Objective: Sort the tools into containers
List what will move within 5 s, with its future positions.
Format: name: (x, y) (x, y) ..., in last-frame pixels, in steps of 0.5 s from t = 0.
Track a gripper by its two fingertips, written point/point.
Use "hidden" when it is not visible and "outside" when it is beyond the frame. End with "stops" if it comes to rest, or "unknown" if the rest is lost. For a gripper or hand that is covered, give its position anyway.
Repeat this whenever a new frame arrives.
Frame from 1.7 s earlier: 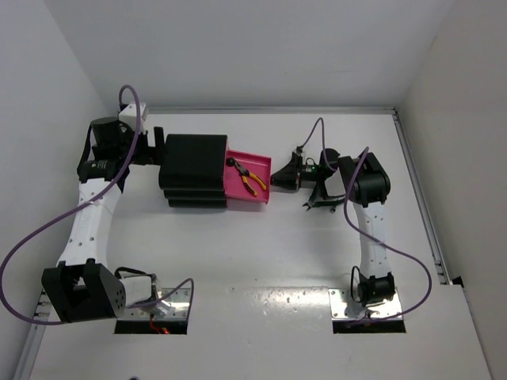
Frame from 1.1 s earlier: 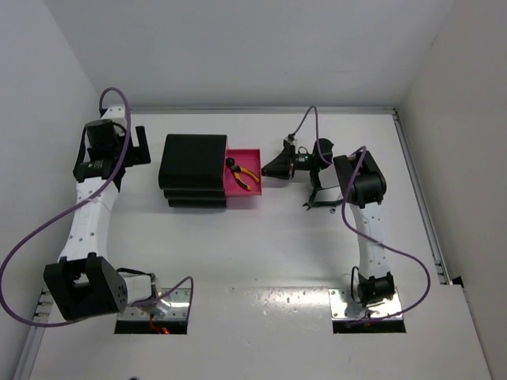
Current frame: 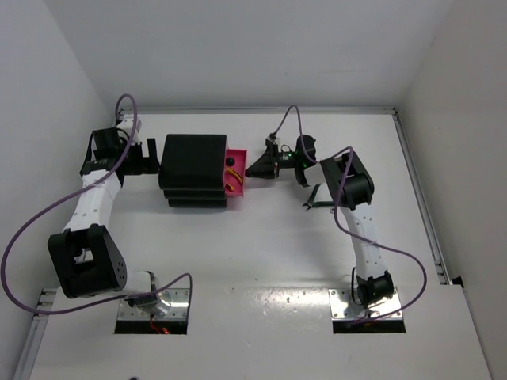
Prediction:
pink drawer with black knob: (219, 172) (212, 173) (205, 173) stops
pink drawer with black knob: (198, 161) (200, 162) (202, 163) (203, 163) (203, 163) (203, 163) (203, 163) (203, 163) (203, 163) (203, 163) (226, 163)
robot's left gripper: (134, 165)/(160, 165) (138, 167)/(164, 168) (139, 167)/(165, 169) (131, 164)/(158, 164) (131, 135)/(161, 140) (165, 153)/(192, 162) stops
robot's right gripper: (248, 171)/(249, 175) (239, 170)/(239, 174) (232, 170)/(232, 175) (247, 172)/(248, 179) (263, 146)/(267, 150) (240, 166)/(247, 174) (235, 160)/(238, 167) (229, 167)/(231, 173) (229, 164)/(231, 170) (232, 165)/(233, 169) (252, 165)/(253, 169)

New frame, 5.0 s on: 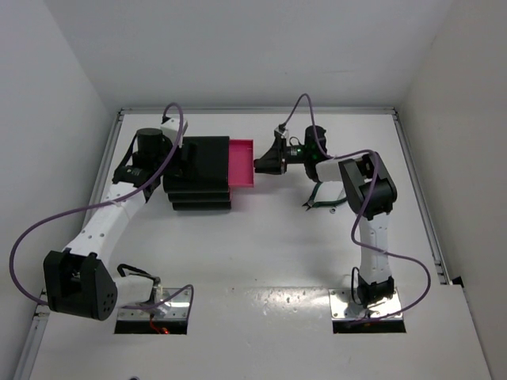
pink drawer with black knob: (227, 163) (242, 165) stops
silver ring wrench: (340, 198) (340, 198) (340, 198) (340, 198) (340, 198) (340, 198) (340, 198) (340, 198) (340, 198) (341, 201) (343, 211)
robot's left gripper: (167, 155)/(194, 163) (167, 155)/(194, 163) (167, 155)/(194, 163) (167, 155)/(194, 163) (167, 155)/(194, 163) (171, 145)/(198, 157) (171, 124)/(199, 140) (170, 131)/(198, 146) (167, 132)/(195, 146) (164, 132)/(192, 145) (164, 139)/(192, 151)
robot's right gripper: (255, 166)/(255, 169) (269, 169)/(269, 173) (269, 171)/(269, 175) (273, 169)/(273, 174) (286, 170)/(288, 179) (324, 170)/(331, 167) (331, 181)/(331, 170) (322, 183)/(317, 170) (321, 188)/(315, 176) (320, 189)/(319, 187) (338, 196)/(338, 194)

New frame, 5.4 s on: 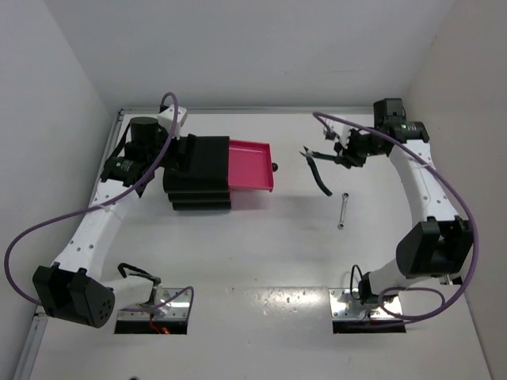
green-handled cutters: (322, 167) (275, 146) (256, 147) (251, 160) (247, 161) (241, 164) stops
robot's left gripper: (163, 146)/(191, 156) (163, 148)/(191, 158) (163, 152)/(191, 161) (163, 152)/(190, 161) (162, 152)/(190, 161) (161, 152)/(189, 161) (160, 151)/(188, 160) (153, 149)/(182, 156) (129, 143)/(160, 146) stops
robot's right gripper: (336, 161)/(336, 158) (293, 144)/(294, 142) (272, 143)/(273, 141) (266, 152)/(267, 150) (261, 153)/(262, 151) (252, 158)/(252, 155) (246, 167)/(250, 157) (273, 124)/(284, 115) (289, 172)/(292, 177) (284, 167)/(283, 176) (275, 158)/(274, 168)

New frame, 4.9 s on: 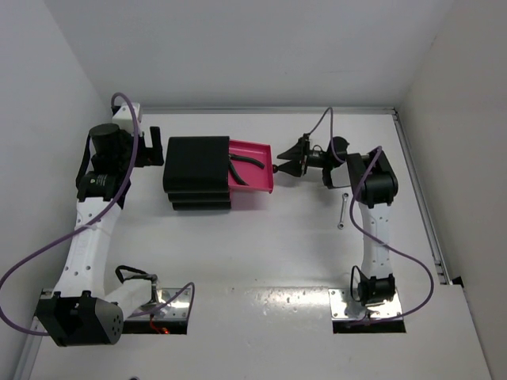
black drawer cabinet: (198, 172) (198, 172) (197, 172) (197, 172) (197, 172) (198, 172) (200, 173) (212, 177) (239, 177) (245, 177) (245, 177)
pink drawer with black knob: (204, 173) (204, 173) (204, 173) (204, 173) (204, 173) (204, 173) (206, 174) (218, 177) (243, 178) (249, 177) (249, 177)
pink drawer with black knob: (246, 166) (244, 166) (234, 165) (218, 164) (209, 164) (205, 164) (204, 164) (215, 168) (243, 167) (248, 166) (248, 166)
green-handled cutters: (241, 166) (239, 166) (231, 165) (217, 164) (209, 164) hidden hidden hidden hidden hidden hidden
robot's left gripper: (129, 145)/(160, 147) (130, 145)/(161, 147) (130, 146)/(161, 148) (123, 151)/(154, 151) (119, 171)/(147, 168) (138, 169)/(164, 171) (141, 167)/(166, 170) (155, 169)/(180, 173) (184, 171)/(207, 177) (188, 170)/(211, 176) (183, 165)/(207, 172)
robot's right gripper: (277, 158)/(276, 167) (271, 161)/(271, 168) (261, 162)/(261, 167) (243, 157)/(243, 159) (236, 158)/(237, 160) (233, 158)/(235, 160) (230, 159)/(232, 161) (242, 161)/(244, 163) (268, 167)/(271, 169) (276, 168)/(279, 170) (310, 164)/(317, 165)

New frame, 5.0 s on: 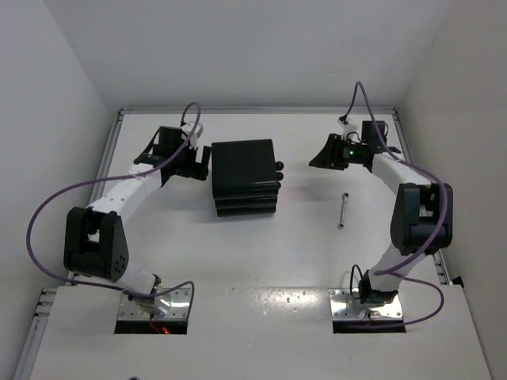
silver ring wrench: (343, 211) (343, 211) (343, 211) (343, 211) (343, 211) (341, 208) (327, 173) (304, 141) (281, 150) (259, 159) (249, 162)
robot's left gripper: (183, 165)/(207, 172) (128, 142)/(160, 142) (108, 144)/(143, 140) (111, 151)/(145, 148) (110, 154)/(144, 150) (110, 154)/(144, 151) (119, 155)/(153, 153) (122, 155)/(155, 154) (125, 156)/(158, 156) (127, 158)/(159, 158) (125, 161)/(157, 162)
robot's right gripper: (311, 164)/(317, 165) (344, 189)/(354, 189) (348, 202)/(357, 203) (341, 214)/(349, 216) (343, 211)/(349, 212) (344, 211)/(345, 211) (338, 173)/(339, 173) (276, 135)/(276, 135) (247, 147)/(247, 146) (252, 158)/(252, 157) (247, 163)/(247, 162)

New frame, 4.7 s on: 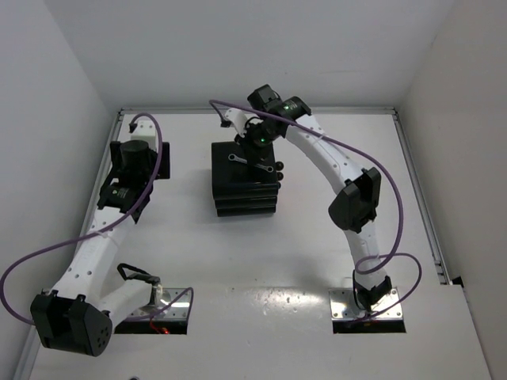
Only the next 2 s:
robot's left gripper: (126, 161)/(158, 161) (125, 161)/(157, 162) (126, 161)/(158, 161) (140, 153)/(171, 157) (144, 172)/(172, 178)
robot's right gripper: (250, 163)/(250, 162) (245, 162)/(246, 161) (242, 164)/(248, 154) (312, 144)/(338, 125) (330, 185)/(354, 177)

